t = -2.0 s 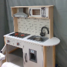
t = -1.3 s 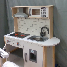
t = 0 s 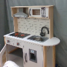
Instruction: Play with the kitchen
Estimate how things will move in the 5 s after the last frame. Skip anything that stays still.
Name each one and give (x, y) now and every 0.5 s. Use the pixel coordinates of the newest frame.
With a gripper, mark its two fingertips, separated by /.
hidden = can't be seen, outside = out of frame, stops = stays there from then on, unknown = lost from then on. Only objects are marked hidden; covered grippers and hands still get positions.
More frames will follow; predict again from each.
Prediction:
white oven door with window: (3, 58) (3, 58) (3, 58) (3, 58) (3, 58) (3, 58) (3, 58) (3, 58) (3, 58) (3, 58) (5, 58)
gripper: outside/(0, 43) outside outside outside outside outside outside outside outside outside outside

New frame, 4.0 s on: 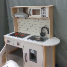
white oven door with window: (3, 58) (3, 58) (5, 58) (7, 58) (9, 58) (11, 58) (13, 57) (15, 56) stops
gripper: outside outside outside (2, 50)/(3, 56) (10, 51)/(10, 57) (13, 50)/(14, 56) (15, 49)/(16, 55) (18, 48)/(18, 53) (15, 45)/(16, 51) (11, 44)/(12, 50) (9, 43)/(11, 48)

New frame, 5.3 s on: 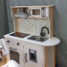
gripper: (9, 41)/(11, 47) (9, 40)/(12, 45) (9, 40)/(13, 45) (10, 41)/(14, 44) (12, 41)/(15, 44) (13, 41)/(17, 44) (14, 43)/(18, 45) (15, 43)/(20, 45) (16, 42)/(21, 44) (16, 42)/(21, 44) (19, 43)/(19, 43)

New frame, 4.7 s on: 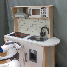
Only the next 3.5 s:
gripper: (16, 42)/(21, 44) (19, 43)/(19, 43) (19, 44)/(19, 44) (19, 44)/(19, 44) (19, 43)/(19, 43) (19, 43)/(19, 43) (18, 43)/(18, 43) (18, 42)/(19, 45)

